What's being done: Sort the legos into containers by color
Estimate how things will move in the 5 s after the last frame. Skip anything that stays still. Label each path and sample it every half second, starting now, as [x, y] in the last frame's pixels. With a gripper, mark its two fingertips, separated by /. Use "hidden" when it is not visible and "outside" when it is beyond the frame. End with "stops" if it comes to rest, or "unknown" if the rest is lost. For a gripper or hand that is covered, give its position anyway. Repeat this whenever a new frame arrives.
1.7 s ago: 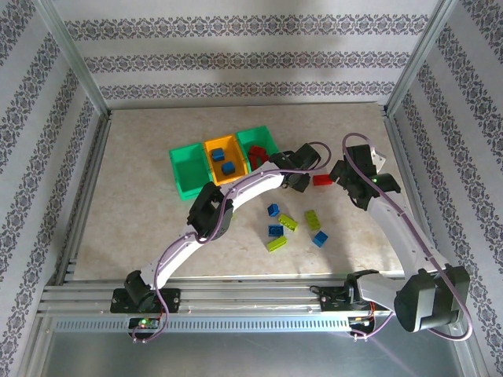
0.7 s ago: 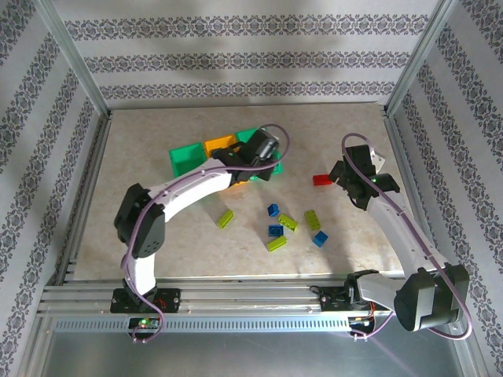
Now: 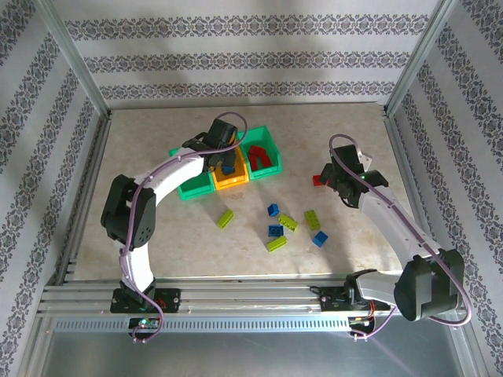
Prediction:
lime green lego brick: [226, 218] [226, 218] [226, 218] [226, 218] [226, 218] [226, 218] [226, 218] hidden hidden hidden [186, 172]
robot's left gripper: [220, 155]/[228, 156] [220, 156]/[229, 158] [218, 156]/[231, 158] [206, 156]/[225, 158] [191, 199]/[212, 200] [208, 224]/[228, 228] [214, 221]/[229, 224] [221, 217]/[226, 218] [205, 187]/[211, 188] [189, 166]/[194, 165] [189, 165]/[200, 164]
robot's right gripper: [331, 177]/[357, 190] [326, 177]/[353, 190] [323, 177]/[350, 189] [321, 178]/[348, 190] [314, 181]/[342, 191] [309, 183]/[337, 193] [300, 189]/[328, 198] [291, 195]/[318, 202] [289, 194]/[317, 201] [298, 184]/[324, 194] [306, 183]/[332, 193]

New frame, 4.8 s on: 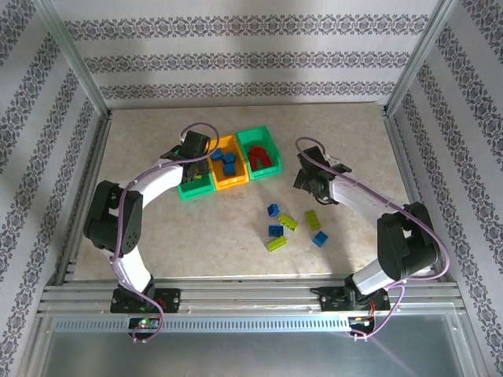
lime green lego brick: [277, 243] [277, 243] [277, 243] [277, 243] [277, 243] [277, 243] [277, 243] [277, 243] [273, 236] [250, 208] hidden
robot's left gripper: [190, 165]/[199, 164] [187, 163]/[199, 162] [217, 189]/[234, 192] [253, 214]/[271, 226] [262, 228]/[277, 242] [264, 232]/[283, 252] [268, 241]/[279, 253] [268, 245]/[275, 252] [268, 244]/[272, 248] [250, 217]/[254, 220] [205, 182]/[210, 182]
robot's right gripper: [305, 183]/[331, 193] [310, 182]/[336, 193] [316, 185]/[341, 197] [316, 185]/[341, 197] [316, 186]/[341, 198] [317, 186]/[342, 199] [316, 187]/[342, 199] [316, 188]/[342, 200] [316, 188]/[341, 200] stops

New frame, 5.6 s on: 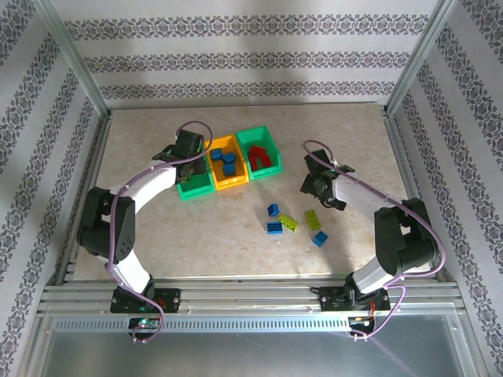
red lego brick: hidden hidden hidden hidden hidden hidden [312, 175] hidden hidden hidden [263, 154]
robot's left gripper: [191, 165]/[196, 164] [193, 168]/[197, 168] [188, 165]/[199, 164] [178, 163]/[202, 161] [166, 170]/[195, 167] [166, 175]/[195, 173] [167, 177]/[195, 174] stops
robot's right gripper: [312, 189]/[337, 201] [313, 187]/[338, 199] [314, 184]/[338, 197] [314, 182]/[335, 195] [309, 175]/[329, 188] [305, 168]/[321, 176] [302, 174]/[315, 179] [303, 177]/[310, 180] [283, 166]/[290, 168] [261, 146]/[268, 147] [258, 154]/[271, 154]

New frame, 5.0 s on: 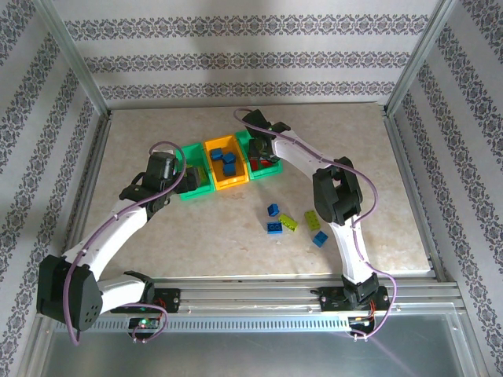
robot's left gripper: [164, 179]/[192, 175] [163, 180]/[191, 175] [169, 173]/[197, 169] [196, 178]/[223, 180] [239, 187]/[263, 199] [260, 200]/[282, 214] [260, 198]/[279, 210] [252, 208]/[267, 217] [253, 207]/[262, 212] [253, 207]/[257, 208] [252, 202]/[266, 208]
robot's right gripper: [258, 154]/[271, 154] [257, 150]/[273, 150] [270, 151]/[290, 153] [295, 174]/[323, 182] [319, 188]/[346, 201] stops

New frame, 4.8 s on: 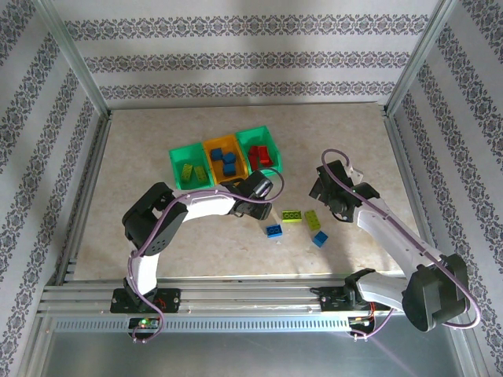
robot's left gripper: [250, 204]/[264, 211] [255, 198]/[267, 203] [255, 200]/[262, 203] [241, 172]/[249, 174] [221, 155]/[229, 157] [219, 157]/[234, 159] [215, 159]/[232, 161] [226, 182]/[244, 190] [258, 215]/[270, 230] [267, 224]/[276, 240] [270, 223]/[276, 235]
robot's right gripper: [321, 191]/[348, 205] [321, 190]/[347, 204] [321, 190]/[347, 204] [319, 188]/[345, 203] [312, 182]/[338, 196] stops

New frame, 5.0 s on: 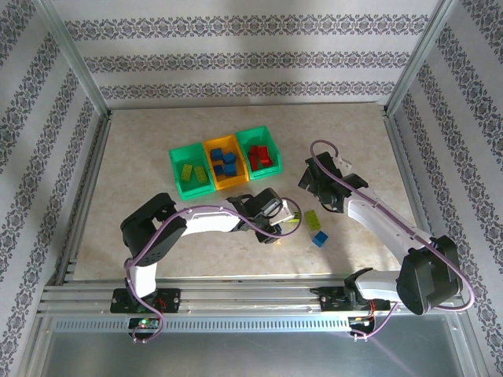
rectangular blue lego brick: [273, 231] [273, 230] hidden hidden hidden hidden [221, 162] hidden hidden [219, 162] [219, 162]
robot's left gripper: [270, 223]/[276, 235] [270, 226]/[274, 233] [266, 214]/[270, 221] [245, 182]/[251, 187] [224, 153]/[232, 156] [221, 155]/[228, 158] [217, 154]/[227, 157] [217, 156]/[232, 160] [227, 160]/[244, 166] [267, 195]/[280, 213] [283, 203]/[293, 223]
robot's right gripper: [310, 181]/[336, 195] [310, 182]/[336, 196] [310, 181]/[336, 195] [310, 181]/[335, 195] [309, 181]/[335, 195] [309, 181]/[335, 195] [309, 182]/[334, 195] [309, 182]/[334, 196] [310, 181]/[336, 195] [317, 180]/[343, 196] [321, 182]/[346, 198]

